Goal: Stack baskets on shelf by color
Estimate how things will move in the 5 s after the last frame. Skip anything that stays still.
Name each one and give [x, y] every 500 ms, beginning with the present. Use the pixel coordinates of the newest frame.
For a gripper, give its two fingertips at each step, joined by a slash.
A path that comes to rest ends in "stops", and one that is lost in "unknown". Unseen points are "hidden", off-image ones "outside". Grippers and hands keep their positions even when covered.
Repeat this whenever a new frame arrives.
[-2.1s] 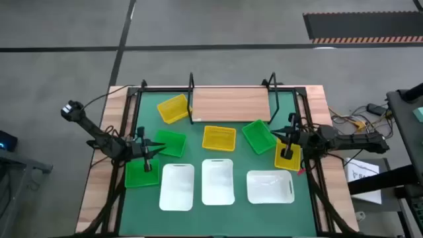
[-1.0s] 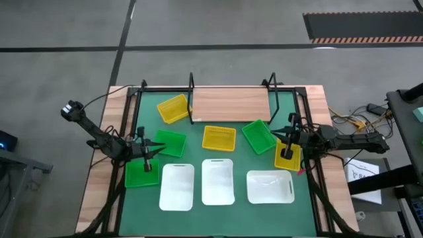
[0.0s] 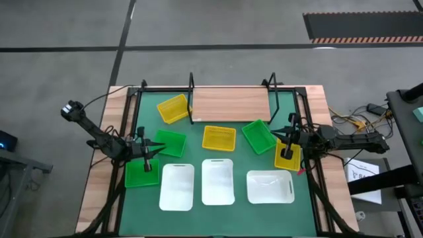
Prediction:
robot's left gripper: [166, 146]/[167, 148] [166, 146]/[167, 148] [166, 146]/[167, 148] [166, 146]/[167, 148] [166, 146]/[167, 148] [166, 146]/[167, 148] [162, 141]/[162, 143] [149, 142]/[149, 144] [141, 151]/[141, 154] [136, 136]/[137, 138] [139, 138]/[139, 140]
robot's right gripper: [269, 133]/[269, 133] [269, 133]/[269, 133] [269, 133]/[269, 133] [269, 133]/[269, 133] [269, 133]/[269, 133] [269, 133]/[269, 133] [269, 133]/[269, 133] [275, 119]/[275, 119] [256, 119]/[256, 119] [237, 124]/[237, 124] [238, 129]/[238, 129]

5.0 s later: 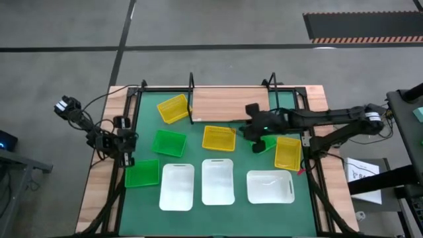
yellow plastic basket: [219, 138] [219, 138] [219, 138] [219, 138] [219, 138] [221, 136] [220, 125] [218, 111] [215, 100] stops
robot's right gripper: [238, 129]/[238, 129] [236, 138]/[234, 134] [237, 143]/[233, 139] [235, 142]/[231, 138] [234, 144]/[230, 142] [232, 144]/[231, 143] [229, 140]/[229, 140] [222, 112]/[222, 112] [214, 113]/[214, 112] [215, 111]/[216, 106] [228, 99]/[228, 99]

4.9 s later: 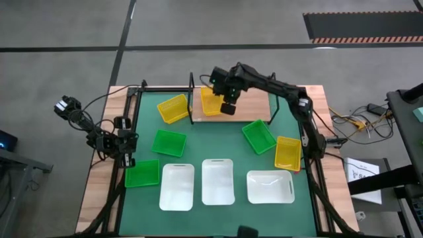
yellow plastic basket: [213, 101] [210, 101] [206, 102] [204, 101] stops
robot's left gripper: [140, 139]/[140, 141] [140, 139]/[140, 141] [140, 139]/[140, 141] [140, 139]/[140, 141] [139, 138]/[139, 141] [143, 141]/[143, 144] [185, 154]/[186, 156] [209, 157]/[209, 160] [231, 181]/[231, 183] [219, 205]/[220, 207] [215, 200]/[216, 207]
robot's right gripper: [228, 100]/[228, 99] [223, 100]/[223, 100] [217, 98]/[217, 98] [216, 97]/[216, 97] [229, 115]/[229, 115] [230, 146]/[230, 146] [236, 148]/[236, 148] [252, 138]/[252, 138] [262, 133]/[262, 133] stops

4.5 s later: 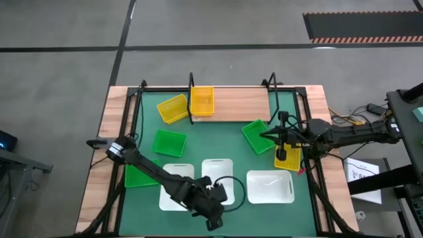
white plastic basket: [217, 182] [217, 182] [217, 182] [219, 184] [229, 194] [236, 171] [238, 127] [236, 107] [234, 98] [232, 98] [230, 99]
robot's left gripper: [219, 205]/[220, 207] [215, 200]/[216, 207] [217, 200]/[218, 209] [218, 205]/[218, 205] [228, 212]/[228, 212] [232, 192]/[232, 192] [235, 144]/[235, 144] [237, 112]/[237, 112] [234, 113]/[234, 113] [232, 112]/[232, 112] [230, 114]/[230, 114]
robot's right gripper: [262, 134]/[262, 134] [261, 135]/[261, 135] [261, 135]/[261, 135] [261, 135]/[261, 135] [261, 135]/[261, 135] [267, 134]/[267, 134] [279, 140]/[279, 140] [284, 140]/[284, 140] stops

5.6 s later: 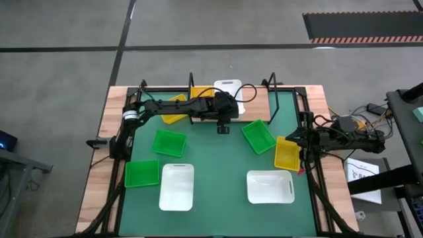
green plastic basket: [142, 173] [142, 173] [142, 173] [142, 173] [142, 173] [142, 173] [142, 173] [141, 172] [139, 170] [178, 163] [199, 157]
robot's left gripper: [230, 111]/[230, 116] [234, 118]/[235, 125] [213, 176]/[215, 182] [174, 180]/[178, 185] [153, 188]/[156, 194] [145, 192]/[148, 198] [145, 185]/[146, 191] [145, 181]/[146, 185] [142, 180]/[142, 180] [179, 175]/[179, 175] [207, 170]/[207, 170]
robot's right gripper: [283, 140]/[283, 140] [283, 140]/[283, 140] [279, 141]/[279, 141] [272, 142]/[272, 142] [268, 143]/[268, 143] [268, 142]/[268, 142] [268, 142]/[268, 142] [268, 142]/[268, 142] [268, 142]/[268, 142] [260, 139]/[260, 135] [249, 151]/[245, 142]

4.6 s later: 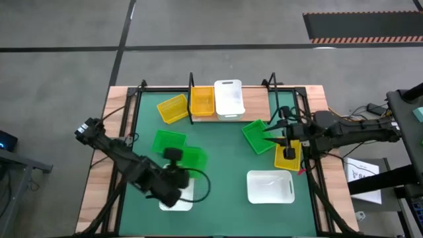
green plastic basket: [188, 161] [202, 156] [216, 151] [224, 148] [224, 146] [225, 143] [233, 140] [252, 101] [260, 101] stops
robot's left gripper: [189, 175]/[189, 175] [208, 169]/[208, 169] [212, 163]/[212, 163] [216, 160]/[216, 160] [219, 159]/[219, 159] [222, 156]/[220, 161] [215, 153]/[213, 160] [214, 154]/[214, 160] [205, 147]/[205, 153] stops
robot's right gripper: [257, 140]/[256, 134] [247, 151]/[243, 143] [237, 154]/[232, 146] [229, 159]/[224, 152] [231, 158]/[229, 155] [232, 157]/[232, 157] [240, 154]/[239, 154] [249, 115]/[249, 114] [253, 110]/[253, 110] [250, 115]/[250, 115] [252, 113]/[252, 110]

